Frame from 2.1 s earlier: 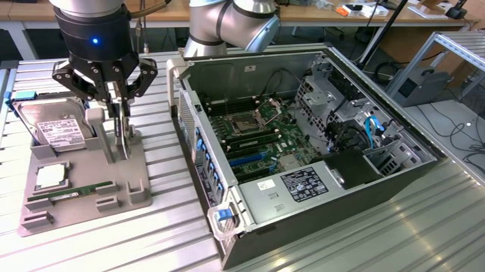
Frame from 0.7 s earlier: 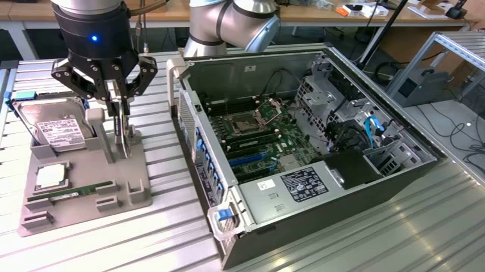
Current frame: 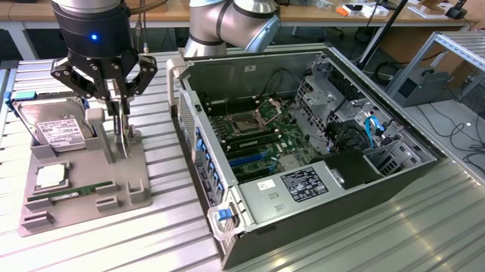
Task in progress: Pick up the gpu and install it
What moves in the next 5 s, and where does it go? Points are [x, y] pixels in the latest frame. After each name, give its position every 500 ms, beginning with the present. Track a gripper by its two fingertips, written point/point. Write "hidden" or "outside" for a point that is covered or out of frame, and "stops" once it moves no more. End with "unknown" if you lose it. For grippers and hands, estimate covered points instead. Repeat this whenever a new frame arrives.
graphics card: [120, 120] [120, 119] [120, 119] [120, 118] [120, 117] [120, 117] [119, 116] [119, 114] [119, 113] stops
gripper: [127, 110]/[116, 111] [127, 109]/[115, 110] [126, 108]/[115, 110] [126, 108]/[115, 109] [126, 107]/[115, 109] [126, 107]/[115, 108] [126, 105]/[114, 107] [125, 104]/[114, 105] stops

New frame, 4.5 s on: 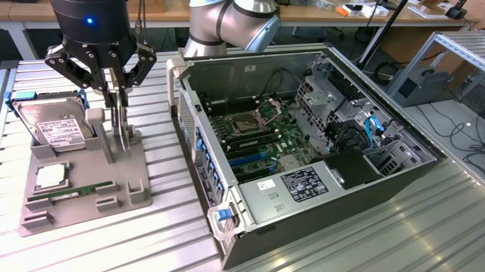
graphics card: [118, 112] [118, 110] [117, 109] [117, 107] [117, 106] [117, 105] [117, 104] [117, 103] [116, 102] stops
gripper: [125, 102]/[113, 103] [125, 101]/[113, 102] [124, 99]/[113, 100] [124, 98]/[113, 99] [124, 96]/[112, 97] [124, 96]/[112, 97] [124, 95]/[112, 96] [123, 94]/[111, 95] [123, 93]/[111, 94] stops

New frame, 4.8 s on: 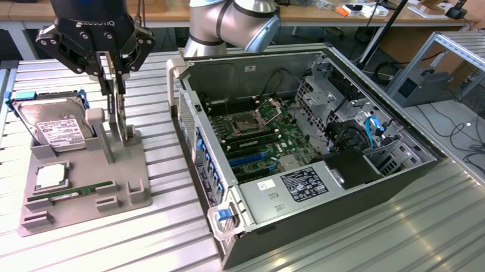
graphics card: [115, 99] [115, 97] [114, 95] [113, 93] [113, 91] [112, 90] [112, 88] [111, 86] [111, 84] stops
gripper: [122, 89]/[110, 90] [122, 87]/[110, 88] [121, 85]/[109, 86] [121, 83]/[108, 83] [121, 81]/[108, 82] [120, 80]/[108, 81] [120, 79]/[107, 79] [120, 77]/[107, 78] [119, 76]/[107, 77] stops

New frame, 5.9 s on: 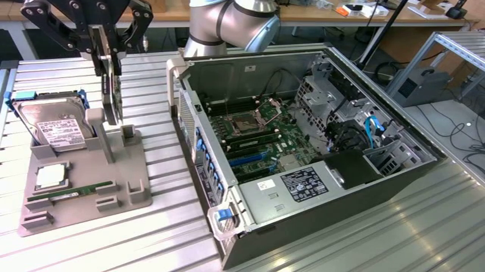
graphics card: [109, 79] [113, 78] [118, 78] [123, 78] [127, 77] [132, 77] [138, 76] [145, 75] [153, 74] [159, 73] [165, 73]
gripper: [118, 70]/[105, 71] [119, 70]/[105, 71] [125, 70]/[112, 70] [131, 69]/[118, 70] [135, 69]/[123, 70] [141, 68]/[129, 69] [145, 68]/[133, 69] [153, 68]/[141, 68] [158, 67]/[146, 68] [164, 67]/[153, 67] [170, 66]/[159, 67]

